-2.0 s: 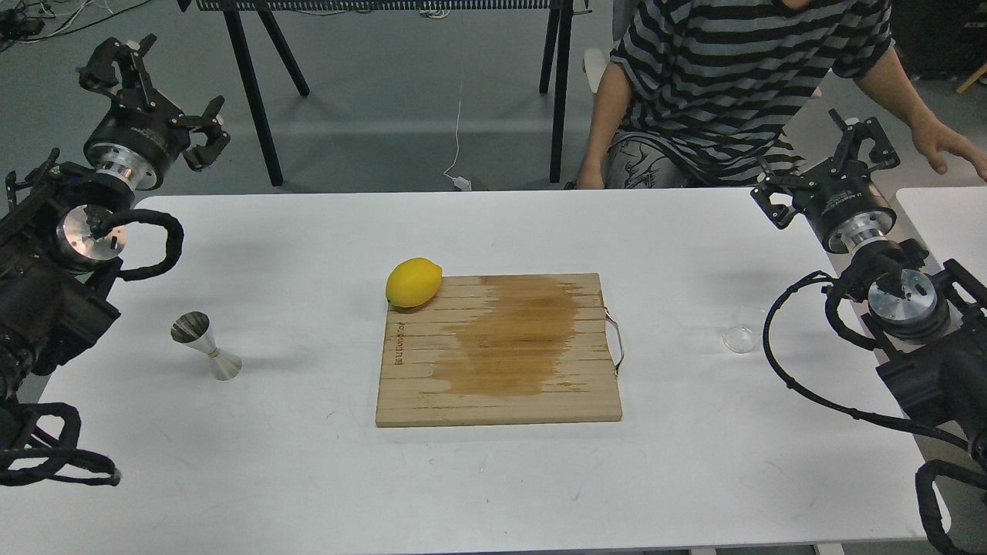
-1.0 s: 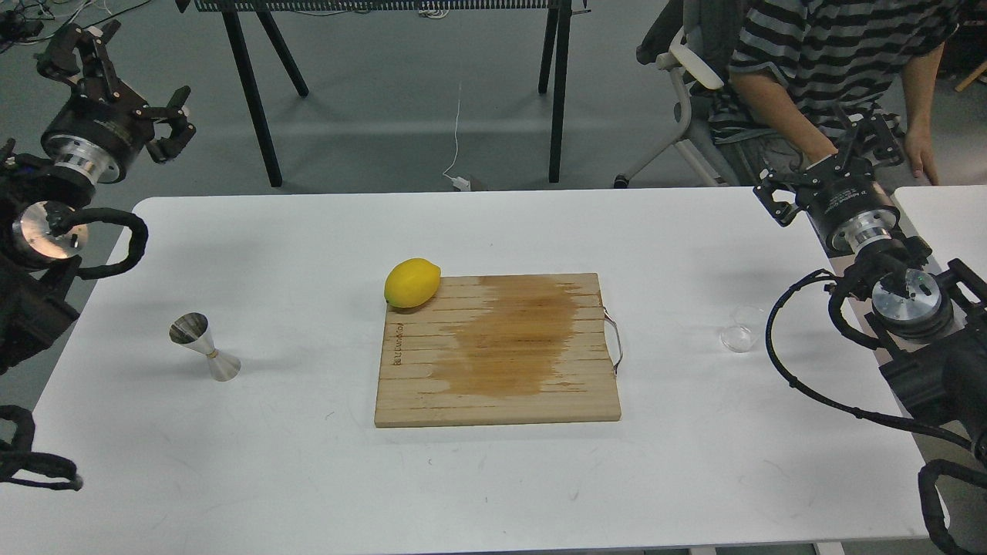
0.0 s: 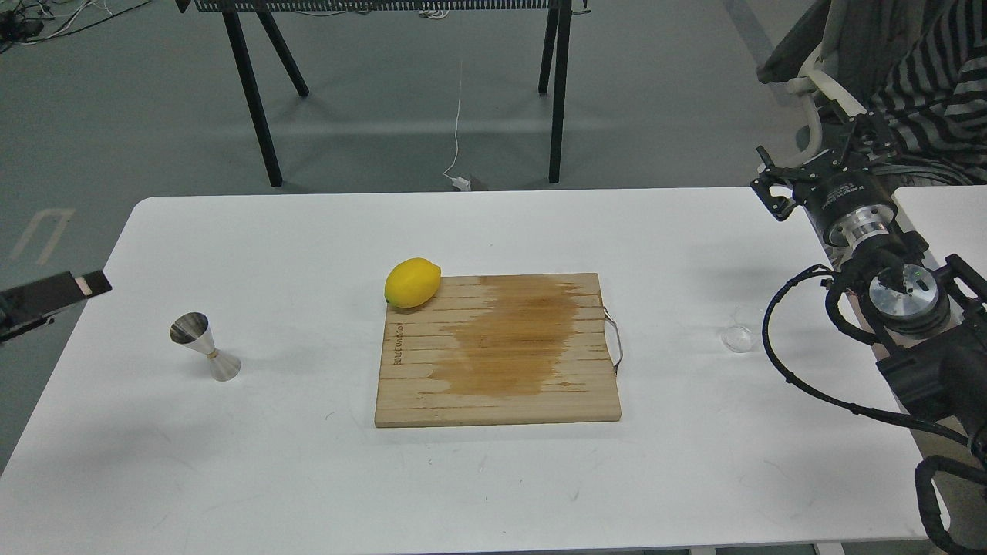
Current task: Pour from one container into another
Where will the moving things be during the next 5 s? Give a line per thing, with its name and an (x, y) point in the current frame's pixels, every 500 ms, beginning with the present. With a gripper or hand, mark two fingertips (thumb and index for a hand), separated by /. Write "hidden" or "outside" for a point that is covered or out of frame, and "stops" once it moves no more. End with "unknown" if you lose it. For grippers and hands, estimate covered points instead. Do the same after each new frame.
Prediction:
steel jigger: (205, 345) (205, 345) (205, 345) (205, 345) (205, 345) (205, 345) (202, 345) (193, 344) (178, 316) (159, 238) (343, 181)
robot's left gripper: (100, 272)/(48, 303) (135, 350)/(71, 354) (196, 378)/(137, 378) (232, 369)/(177, 373) (241, 357)/(187, 365) (225, 352)/(171, 361) (229, 349)/(189, 355) (208, 346)/(206, 346) (187, 340)/(187, 340) (190, 229)/(190, 229) (390, 197)/(390, 197)
robot's right gripper: (834, 104)/(766, 146) (832, 99)/(764, 141) (832, 94)/(764, 137) (817, 95)/(752, 140) (817, 93)/(751, 139) (819, 94)/(753, 139) (820, 93)/(755, 139) (820, 93)/(755, 138) (822, 86)/(756, 133) (829, 85)/(762, 132) (885, 100)/(817, 145)

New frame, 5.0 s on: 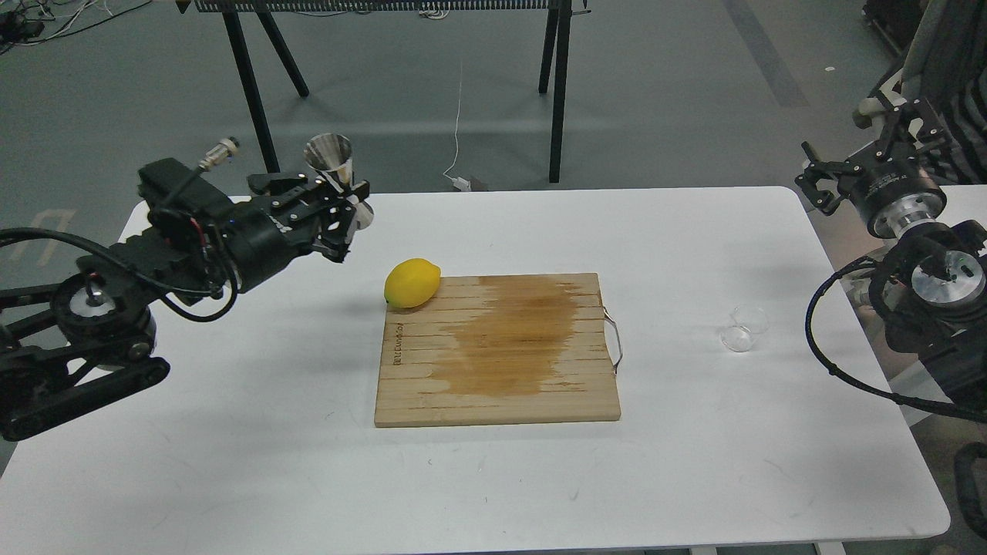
steel jigger: (338, 179) (502, 245) (563, 290) (538, 299) (520, 302) (517, 307) (507, 311) stops
robot's left gripper: (384, 195)/(384, 195) (515, 252)/(515, 252) (578, 303)/(578, 303) (526, 301)/(526, 301) (524, 310)/(523, 309) (530, 321)/(518, 304) (538, 339)/(506, 298) (540, 343)/(506, 297) (545, 345)/(511, 299) (541, 343)/(506, 297) (517, 338)/(482, 293)
robot's right gripper: (884, 99)/(815, 144) (898, 116)/(829, 160) (901, 119)/(830, 160) (902, 118)/(830, 159) (902, 116)/(831, 157) (903, 114)/(831, 155) stops

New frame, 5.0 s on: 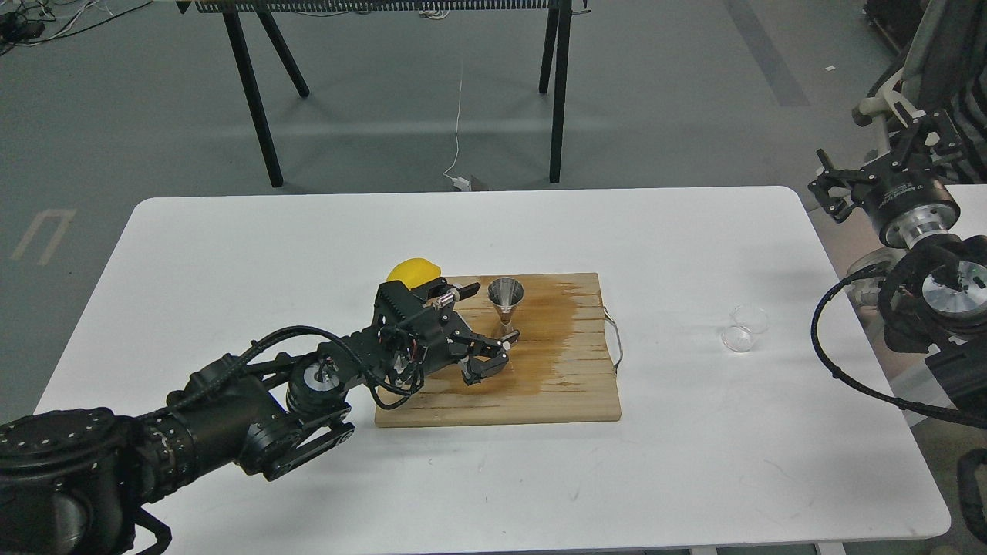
robot's left gripper: (516, 338)/(481, 294) (469, 330)/(434, 287) (379, 273)/(335, 235) (224, 85)/(206, 128) (136, 45)/(177, 110) (140, 46)/(181, 111) (135, 42)/(176, 108) (103, 34)/(146, 102) (95, 33)/(139, 101) (91, 27)/(136, 96) (89, 26)/(134, 95)
robot's right gripper: (899, 107)/(826, 149) (901, 102)/(828, 145) (894, 101)/(821, 143) (884, 96)/(813, 139) (867, 58)/(796, 113) (906, 173)/(825, 209) (850, 296)/(779, 311) (822, 340)/(756, 344) (799, 338)/(735, 339) (794, 331)/(731, 332) (785, 330)/(724, 331)

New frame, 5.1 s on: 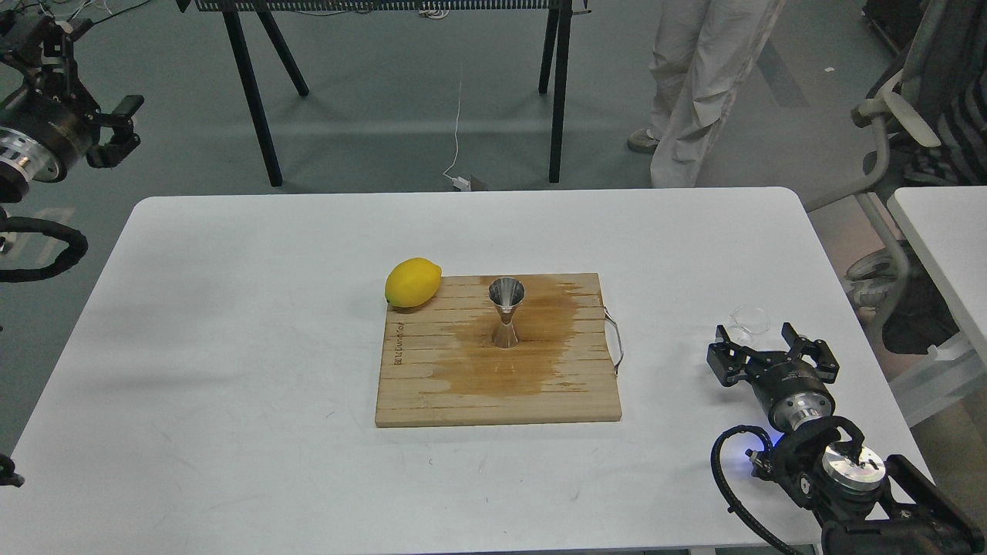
small clear glass cup: (745, 328) (745, 328) (744, 328) (739, 318) (726, 270) (668, 211) (595, 219) (562, 234) (542, 239) (538, 254) (532, 256)
human hand on the right: outside (815, 8)/(811, 20) (803, 7)/(801, 15) (843, 39)/(840, 51) (874, 64)/(870, 76) (869, 71)/(863, 83) (876, 63)/(871, 75) (851, 49)/(847, 62) (778, 48)/(775, 62) (749, 45)/(747, 59) (749, 55)/(748, 71)
robot's left gripper: (88, 24)/(134, 93) (79, 12)/(126, 83) (67, 8)/(115, 80) (62, 6)/(111, 78) (65, 6)/(114, 78) outside/(109, 70) outside/(98, 61) outside/(97, 50) outside/(95, 49) outside/(94, 45) outside/(93, 41)
robot's right gripper: (785, 327)/(725, 328) (767, 325)/(715, 329) (753, 327)/(720, 329) (741, 315)/(728, 316) (723, 259)/(710, 263) (656, 195)/(644, 205) (592, 218)/(582, 230) (559, 219)/(553, 233) (541, 221)/(538, 235) (539, 237)/(538, 252) (533, 237)/(534, 251)

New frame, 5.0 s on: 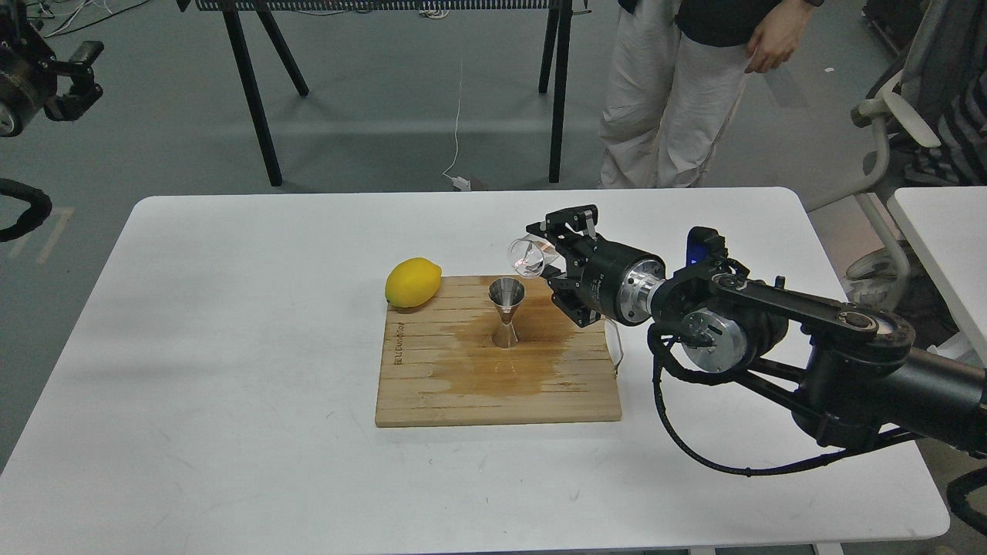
small clear glass cup: (532, 256) (521, 259) (518, 253) (514, 256) (512, 259) (510, 262) (508, 261) (523, 233) (539, 205) (613, 176) (743, 184)
human hand on the left: outside outside outside (594, 26)/(583, 40) (546, 111)/(536, 123) (641, 138)/(630, 152) (664, 126)/(652, 140) (675, 120)/(663, 134) (686, 115)/(675, 128) (689, 109)/(678, 122) (685, 107)/(675, 119)
human hand on the right: (750, 55)/(748, 71) (760, 75)/(756, 92) (781, 74)/(775, 90) (814, 77)/(806, 94) (747, 75)/(743, 88) (763, 76)/(750, 88) outside outside outside (856, 75)/(847, 88) (851, 85)/(836, 97)
robot's left gripper: outside/(93, 41) outside/(80, 33) outside/(79, 33) outside/(79, 33) outside/(72, 31) outside/(68, 30) outside/(67, 30) outside/(66, 29) outside/(64, 19) outside/(63, 17) outside/(67, 3)
robot's right gripper: (534, 236)/(535, 250) (522, 240)/(525, 253) (515, 238)/(519, 250) (513, 235)/(519, 246) (511, 239)/(517, 249) (507, 235)/(515, 244) (501, 242)/(510, 250) (497, 234)/(506, 241) (510, 216)/(518, 225) (600, 140)/(593, 155) (758, 168)/(743, 173)

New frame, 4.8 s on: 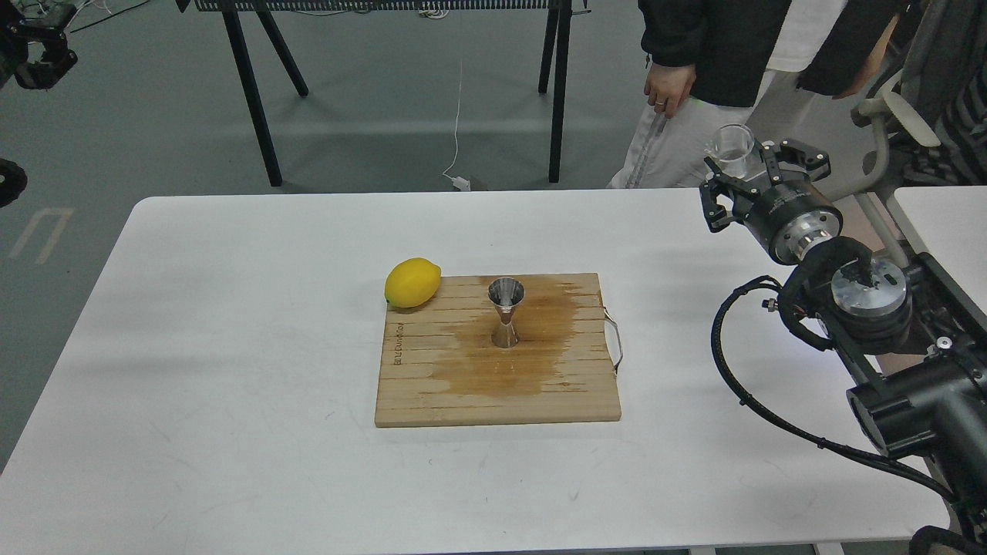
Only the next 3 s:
small clear glass cup: (734, 153) (763, 257) (756, 310) (748, 314) stops
human hand on the left: (682, 105)/(671, 117) (694, 111)/(683, 123) (686, 108)/(676, 122) (685, 108)/(674, 120) (679, 103)/(669, 116) (674, 98)/(663, 112) (663, 96)/(652, 111)
robot's right gripper: (730, 140)/(715, 148) (766, 252)/(752, 253) (762, 306)/(748, 305) (760, 310)/(738, 309) (771, 318)/(715, 315) (786, 310)/(726, 307) (831, 139)/(756, 157)

